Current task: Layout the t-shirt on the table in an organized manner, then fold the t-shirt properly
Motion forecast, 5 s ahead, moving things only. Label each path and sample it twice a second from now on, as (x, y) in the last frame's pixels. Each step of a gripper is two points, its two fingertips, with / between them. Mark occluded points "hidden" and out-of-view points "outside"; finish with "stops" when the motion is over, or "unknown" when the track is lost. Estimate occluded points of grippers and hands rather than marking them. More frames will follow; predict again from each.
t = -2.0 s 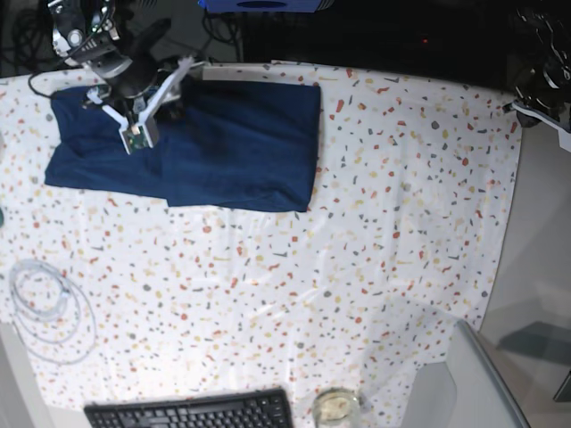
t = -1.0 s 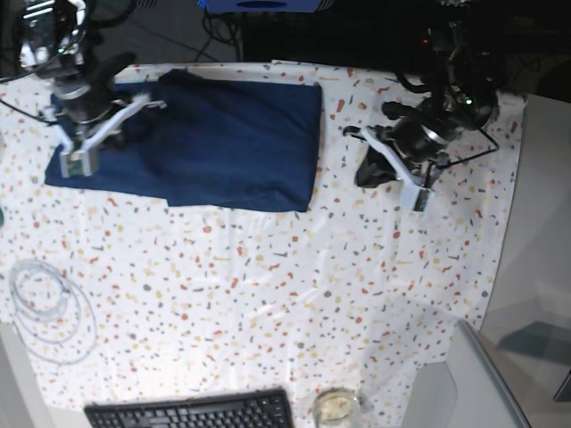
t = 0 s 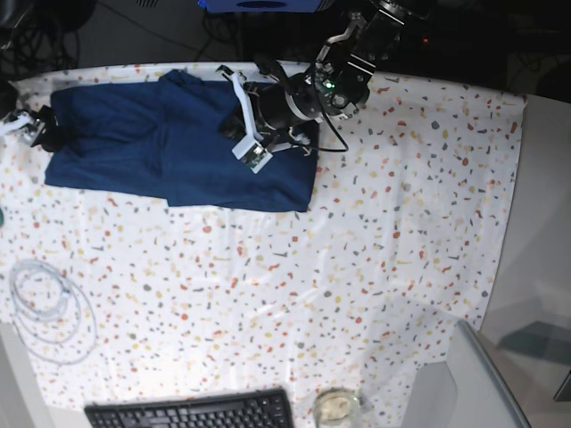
navy blue t-shirt: (192, 143) (192, 143) (192, 143) (193, 143) (195, 143) (197, 143) (216, 144) (242, 146) (253, 146) stops
robot's left gripper: (220, 130)/(220, 130) (254, 144)/(253, 144) (414, 161)/(413, 161) (352, 152)/(352, 152) (318, 155)/(318, 155) (325, 150)/(325, 150) (334, 147)/(334, 147) (351, 152)/(351, 152) (346, 149)/(346, 149) (365, 144)/(365, 143) (492, 137)/(492, 137)
robot's right gripper: (56, 151)/(29, 131) (73, 150)/(45, 133) (81, 145)/(59, 131) (100, 147)/(75, 137) (104, 145)/(92, 140) (98, 148)/(97, 147) (123, 147)/(121, 147) (220, 154)/(217, 155) (249, 163)/(247, 163) (259, 163)/(245, 164) (310, 159)/(278, 169)

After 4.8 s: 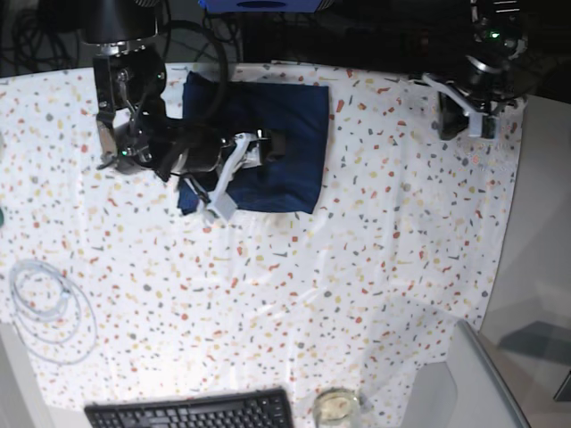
robot's left gripper: (444, 137)/(443, 137) (503, 129)/(503, 129) (501, 124)/(501, 124) (500, 124)/(500, 124) (500, 124)/(500, 124) (490, 133)/(490, 133) (396, 158)/(395, 158) (381, 185)/(342, 180) (326, 161)/(286, 152) (293, 152)/(276, 148) (289, 163)/(284, 159)
robot's right gripper: (284, 158)/(252, 162) (328, 155)/(294, 165) (329, 178)/(294, 198) (252, 168)/(247, 170) (315, 105)/(312, 108) (290, 142)/(286, 144) (306, 110)/(303, 113) (155, 192)/(150, 192) (151, 188)/(146, 188) (133, 187)/(129, 187) (72, 183)/(68, 182)

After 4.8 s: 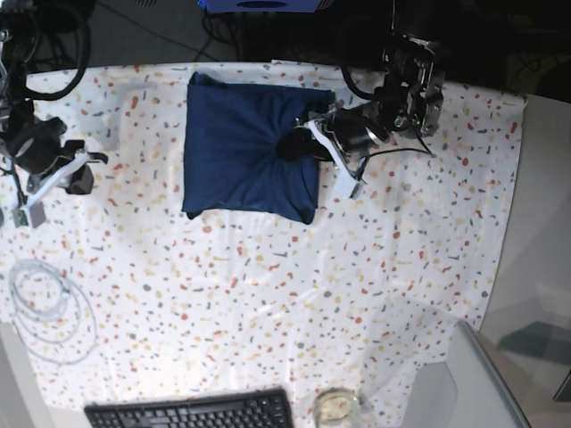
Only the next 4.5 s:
navy blue t-shirt: (254, 148) (276, 163) (246, 174) (239, 177) stops
robot's left gripper: (286, 157)/(280, 155) (296, 187)/(293, 179) (244, 204)/(244, 195) (236, 203)/(236, 195) (237, 226)/(237, 193) (232, 254)/(235, 207) (279, 251)/(279, 250) (374, 127)/(374, 127) outside (338, 6)/(338, 6)
robot's right gripper: (87, 195)/(83, 194) (73, 173)/(69, 172) (62, 149)/(59, 147) (59, 138)/(56, 137) (59, 139)/(56, 137) (61, 140)/(58, 138) (52, 151)/(49, 149) (49, 16)/(44, 16) outside outside

